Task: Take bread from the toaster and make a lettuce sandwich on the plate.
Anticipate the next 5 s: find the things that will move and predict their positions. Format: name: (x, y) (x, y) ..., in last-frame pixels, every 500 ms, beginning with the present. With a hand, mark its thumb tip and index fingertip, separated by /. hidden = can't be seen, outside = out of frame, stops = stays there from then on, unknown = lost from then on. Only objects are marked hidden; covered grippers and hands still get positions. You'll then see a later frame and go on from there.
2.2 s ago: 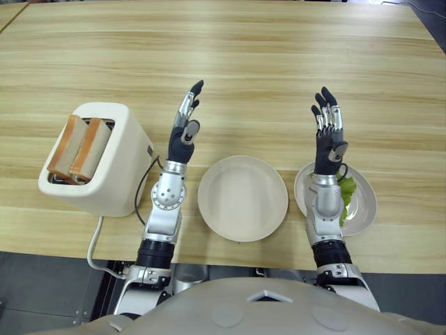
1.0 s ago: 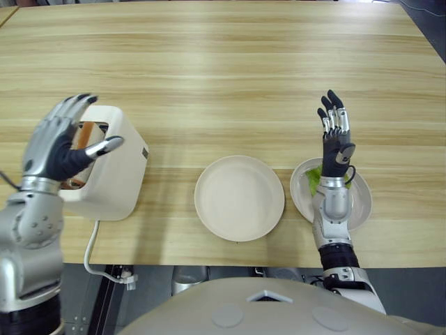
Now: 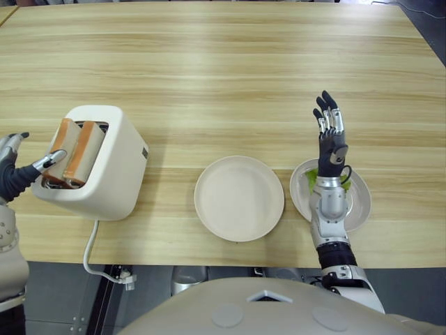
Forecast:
slice of bread: (72, 149) (70, 149) (73, 148) (74, 146) (69, 134) (25, 57) (114, 52) (220, 126) (235, 171) (232, 185) (233, 197)
left robot hand: (66, 153)/(29, 134) (68, 158)/(37, 132) (78, 146)/(52, 116) (78, 141)/(56, 109) (69, 127)/(45, 92) outside (174, 53)/(167, 28) (210, 108)/(206, 90) (225, 155)/(222, 144) (221, 170)/(217, 160) (225, 180)/(221, 170)
right robot hand: (344, 147)/(324, 91) (340, 147)/(321, 92) (333, 148)/(315, 94) (330, 148)/(313, 95) (328, 148)/(312, 95) (329, 145)/(313, 92) (361, 144)/(364, 92) (354, 168)/(369, 123) (322, 195)/(333, 153) (312, 204)/(320, 162) (311, 204)/(319, 167)

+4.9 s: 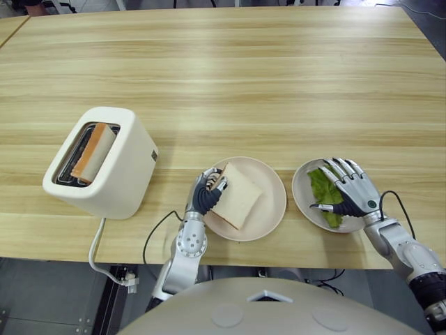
green lettuce leaf: (331, 195) (332, 192) (333, 188) (328, 173) (311, 154) (282, 159) (251, 167) (221, 170) (212, 169) (205, 176) (201, 189)
left robot hand: (225, 180)/(221, 171) (228, 178)/(217, 164) (229, 172)/(209, 154) (221, 164)/(200, 143) (216, 155)/(194, 134) (215, 153)/(193, 129) (206, 147)/(183, 123) (200, 144)/(178, 120) stops
right robot hand: (310, 206)/(318, 167) (318, 192)/(321, 163) (325, 178)/(322, 154) (325, 167)/(323, 143) (316, 150)/(314, 131) (283, 150)/(280, 136) (249, 161)/(244, 148) (231, 167)/(225, 155) (221, 167)/(215, 156) (208, 172)/(202, 160) (200, 179)/(193, 167)

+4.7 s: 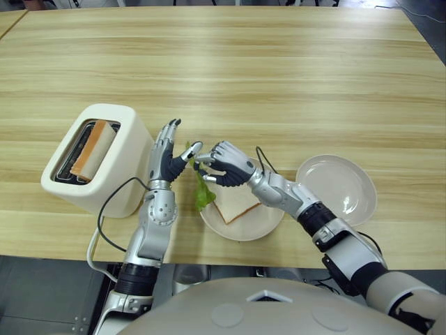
green lettuce leaf: (201, 181) (201, 194) (190, 194) (210, 191) (223, 194) (236, 198) (239, 193) (239, 188) (239, 190) (237, 192) (236, 195)
left robot hand: (201, 144)/(180, 120) (201, 144)/(180, 120) (201, 145)/(180, 122) (201, 146)/(181, 124) (201, 146)/(181, 124) (201, 146)/(181, 124) (203, 146)/(183, 124) (204, 146)/(185, 124) (203, 142)/(183, 114) (197, 134)/(176, 89) (163, 122)/(133, 65)
right robot hand: (202, 176)/(196, 164) (199, 181)/(192, 170) (195, 184)/(187, 173) (219, 173)/(214, 163) (231, 180)/(226, 170) (244, 187)/(238, 177) (247, 180)/(241, 170) (247, 174)/(241, 164) (253, 168)/(247, 152) (266, 153)/(261, 121) (277, 142)/(273, 97)

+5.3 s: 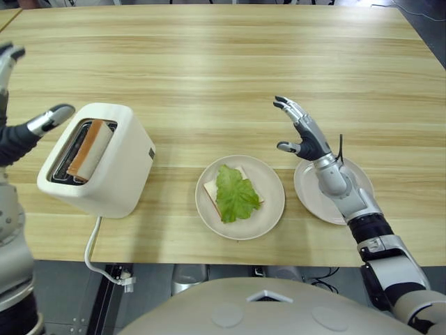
slice of bread: (93, 151) (93, 151) (95, 147) (88, 120) (99, 101) (171, 134) (228, 163) (231, 180) (232, 184) stops
left robot hand: (73, 109)/(24, 51) (109, 149)/(75, 115) (101, 152)/(76, 117) (90, 123)/(71, 90) (96, 103)/(76, 79) (164, 127)/(151, 112) (219, 150)/(212, 141) (223, 165)/(218, 156) (225, 168)/(221, 159) (227, 168)/(222, 159) (226, 162)/(220, 152)
right robot hand: (277, 145)/(275, 98) (278, 144)/(277, 96) (277, 145)/(277, 98) (275, 147)/(274, 101) (275, 157)/(273, 110) (281, 179)/(274, 126) (284, 197)/(273, 140) (279, 201)/(267, 145) (272, 218)/(253, 166) (264, 238)/(238, 190) (258, 254)/(225, 211)

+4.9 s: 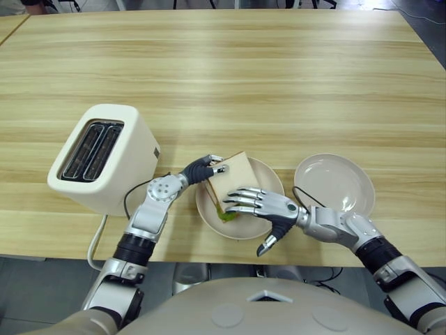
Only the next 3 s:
slice of bread: (236, 195) (234, 198) (234, 198) (234, 198) (234, 198) (234, 198) (233, 170)
slice of bread: (233, 184) (231, 186) (230, 187) (228, 184) (231, 184) (231, 184) (228, 158)
green lettuce leaf: (236, 195) (236, 197) (236, 198) (236, 198) (239, 198) (239, 198) (238, 170)
beige plate: (241, 198) (240, 201) (240, 202) (240, 202) (242, 203) (242, 203) (241, 171)
left robot hand: (228, 168)/(223, 159) (217, 137)/(210, 123) (197, 103)/(168, 57) (187, 112)/(188, 87) (201, 216)/(212, 202) (204, 268)/(214, 254) (213, 221)/(218, 210)
right robot hand: (258, 254)/(225, 210) (259, 252)/(223, 213) (256, 251)/(222, 212) (268, 207)/(260, 195) (296, 232)/(288, 222) (289, 274)/(277, 262) (268, 230)/(258, 220)

